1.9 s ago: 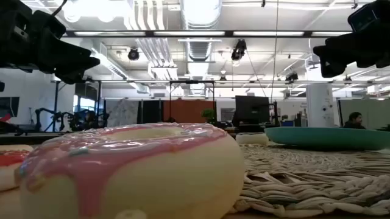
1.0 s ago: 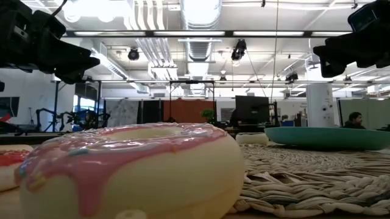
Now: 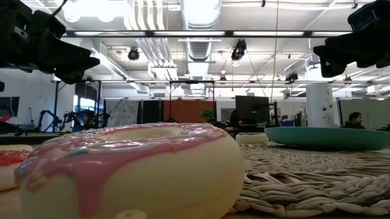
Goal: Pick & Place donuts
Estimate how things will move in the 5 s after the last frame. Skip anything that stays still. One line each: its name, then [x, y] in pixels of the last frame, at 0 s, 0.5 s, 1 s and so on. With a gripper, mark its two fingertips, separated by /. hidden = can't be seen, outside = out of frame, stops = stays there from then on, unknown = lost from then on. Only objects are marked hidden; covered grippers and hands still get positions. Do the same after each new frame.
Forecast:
robot's right gripper: [325, 44]/[315, 51] [310, 46]/[304, 51] [309, 44]/[305, 55] [299, 38]/[298, 48] [292, 45]/[292, 53] [285, 66]/[288, 75] [283, 53]/[284, 66] [274, 52]/[271, 67] [262, 96]/[266, 105] [252, 129]/[262, 132] [255, 131]/[264, 134]

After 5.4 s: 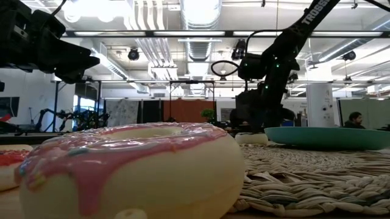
cream donut with dark topping: [252, 139] [262, 131] [304, 115] [307, 127] hidden hidden hidden hidden hidden hidden hidden
robot's left gripper: [96, 67]/[89, 62] [96, 67]/[89, 62] [96, 67]/[89, 62] [96, 67]/[89, 62] [96, 67]/[89, 62] [96, 67]/[89, 62] [96, 67]/[89, 62] [96, 66]/[89, 61] [105, 46]/[103, 33] [110, 63]/[111, 53] [137, 92]/[142, 88]
robot's right gripper: [252, 137]/[261, 139] [262, 135]/[263, 135] [305, 116]/[305, 116] [305, 124]/[306, 125] [299, 114]/[298, 114] [223, 94]/[229, 100] [176, 115]/[186, 119] [194, 82]/[202, 86] [234, 74]/[242, 80] [243, 81]/[251, 87] [239, 81]/[247, 87]

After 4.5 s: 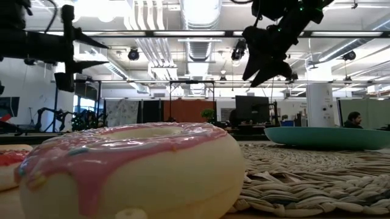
lavender iced donut: hidden hidden hidden hidden hidden [183, 110] [215, 103] [258, 83] [260, 49] [263, 56] [275, 57]
robot's left gripper: [110, 63]/[111, 53] [137, 92]/[142, 88] [163, 110]/[162, 111] [167, 126]/[167, 128] [164, 136]/[163, 138] [165, 135]/[165, 136] [214, 85]/[214, 85] [253, 87]/[253, 87] [258, 48]/[258, 48] [261, 58]/[261, 58] [268, 56]/[269, 56]
robot's right gripper: [243, 81]/[251, 87] [239, 81]/[247, 87] [239, 78]/[248, 84] [244, 81]/[252, 86] [244, 82]/[252, 86] [259, 77]/[266, 80] [294, 75]/[306, 79] [309, 63]/[315, 72] [278, 35]/[282, 54] [275, 36]/[280, 58] [273, 40]/[281, 67]

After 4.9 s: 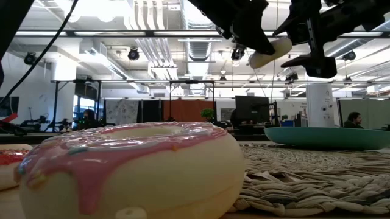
lavender iced donut: [271, 52] [293, 77] [316, 100] [343, 114] [364, 126] stops
pink iced donut with sprinkles: [131, 174] [131, 174] [131, 174] [131, 174] [131, 174] [131, 174] [133, 174] [141, 172] [166, 156] [217, 122] [267, 87]
robot's left gripper: [269, 53]/[269, 53] [267, 56]/[271, 56] [243, 69]/[248, 72] [237, 74]/[242, 77] [219, 85]/[222, 88] [156, 74]/[140, 63] [146, 77]/[121, 52] [161, 150]/[147, 150] [167, 92]/[166, 91] [263, 79]/[263, 79] [278, 72]/[278, 72]
robot's right gripper: [273, 38]/[281, 66] [276, 51]/[279, 61] [333, 86]/[334, 86] [361, 111]/[363, 113] [357, 109]/[364, 116] [348, 94]/[346, 100] [335, 85]/[326, 90] [339, 86]/[330, 90] [337, 70]/[330, 78] [325, 60]/[325, 67] [318, 49]/[322, 65]

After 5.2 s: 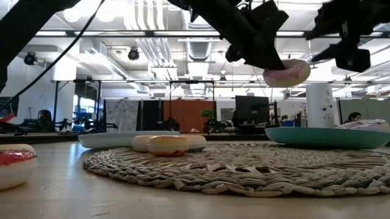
pink iced donut with sprinkles: [287, 73] [293, 67] [301, 72] [312, 95] [313, 113] [313, 124] stops
small donut with chocolate drizzle: [9, 155] [9, 155] [9, 155] [9, 155] [9, 155] [9, 155] [9, 155] [9, 155] [9, 155] [7, 155] [67, 27]
robot's left gripper: [281, 70]/[281, 70] [289, 63]/[289, 63] [290, 58]/[290, 58] [247, 96]/[255, 96] [204, 79]/[211, 75] [148, 76]/[153, 70] [53, 84]/[36, 73] outside outside outside [69, 23]/[68, 23]
robot's right gripper: [308, 43]/[313, 61] [305, 55]/[312, 77] [303, 59]/[308, 74] [319, 87]/[320, 89] [313, 114]/[317, 118] [312, 101]/[318, 105] [316, 86]/[317, 88] [319, 96]/[319, 97] [319, 98]/[319, 98] [317, 98]/[317, 97] [270, 45]/[260, 55]

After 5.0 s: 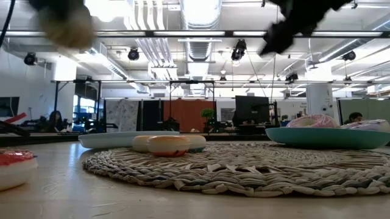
small donut with chocolate drizzle: [67, 27] [157, 17] [173, 23] [171, 23] [178, 46] [159, 93] [150, 127] hidden hidden hidden hidden
robot's left gripper: [69, 23]/[68, 23] [175, 3]/[175, 3] [175, 14]/[175, 14] [175, 14]/[175, 14] [166, 43]/[167, 36] [129, 35]/[133, 27] [101, 42]/[105, 37] [98, 46]/[101, 42] [65, 47]/[56, 29] outside [28, 130]/[5, 122]
robot's right gripper: [270, 45]/[260, 55] [225, 9]/[214, 17] [197, 16]/[185, 18] [179, 18]/[172, 20] [182, 42]/[182, 42] [162, 102]/[163, 104] [149, 124]/[152, 129] [166, 124]/[172, 126] [201, 83]/[202, 86] [237, 90]/[237, 94] [234, 87]/[233, 90]

